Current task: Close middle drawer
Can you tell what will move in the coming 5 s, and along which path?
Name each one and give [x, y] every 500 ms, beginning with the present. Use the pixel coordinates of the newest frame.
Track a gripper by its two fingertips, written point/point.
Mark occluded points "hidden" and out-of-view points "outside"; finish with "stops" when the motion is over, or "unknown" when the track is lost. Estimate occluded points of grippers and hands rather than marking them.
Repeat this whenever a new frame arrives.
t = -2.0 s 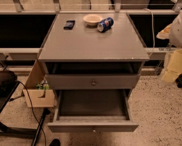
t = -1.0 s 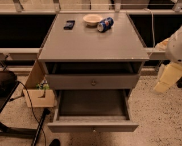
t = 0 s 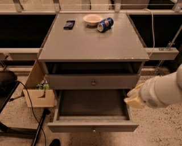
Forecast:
robot gripper: [127, 94]/[125, 100] [118, 100]/[117, 102] [119, 97]/[117, 99] [117, 114]/[116, 116] [116, 131]/[114, 132] [115, 143]/[114, 144] [116, 144]/[115, 145] [116, 143]/[115, 144] [115, 139]/[113, 141] [114, 136]/[113, 137] [115, 135]/[113, 136]

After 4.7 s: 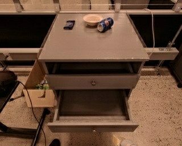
gray wooden drawer with metal knob: [93, 110] [93, 110] [93, 110] [93, 110] [93, 109] [93, 108] [93, 106] [93, 104] [93, 104] [93, 102] [93, 100]
robot gripper: [115, 135]/[113, 136] [115, 135]/[113, 136] [115, 133]/[113, 134] [115, 131]/[113, 132] [114, 129]/[112, 130] [112, 126]/[110, 127] [109, 123]/[107, 123] [106, 120]/[104, 121] [103, 119]/[102, 120] [102, 117]/[100, 118] [102, 114]/[100, 115]

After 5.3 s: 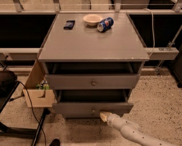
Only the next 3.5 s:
gray wooden drawer with metal knob: [93, 99] [93, 97] [93, 95] stops
robot gripper: [102, 112]/[100, 113] [101, 108]/[100, 109] [101, 105]/[99, 106] [100, 104]/[98, 105] [98, 106]/[97, 108] [97, 109]/[96, 111] [97, 114]/[97, 116] [97, 114]/[97, 116]

